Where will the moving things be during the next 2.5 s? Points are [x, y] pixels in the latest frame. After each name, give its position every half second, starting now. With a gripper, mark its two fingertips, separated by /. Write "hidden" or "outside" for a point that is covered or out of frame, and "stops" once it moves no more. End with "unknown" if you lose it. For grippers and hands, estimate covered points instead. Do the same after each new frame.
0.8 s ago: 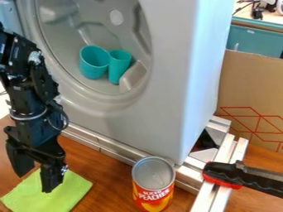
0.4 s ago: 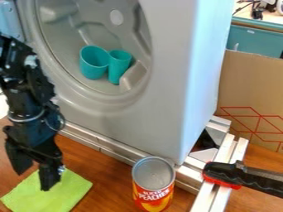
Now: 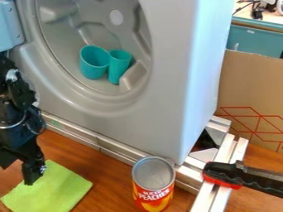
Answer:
green cloth: [47, 193] [50, 195] [53, 196] [69, 201] [92, 208] [102, 210]
black robot gripper: [5, 167]/[29, 183] [14, 177]/[38, 193] [23, 187]/[47, 203] [42, 196]/[66, 210] [64, 207]/[90, 210] [60, 200]/[90, 210]

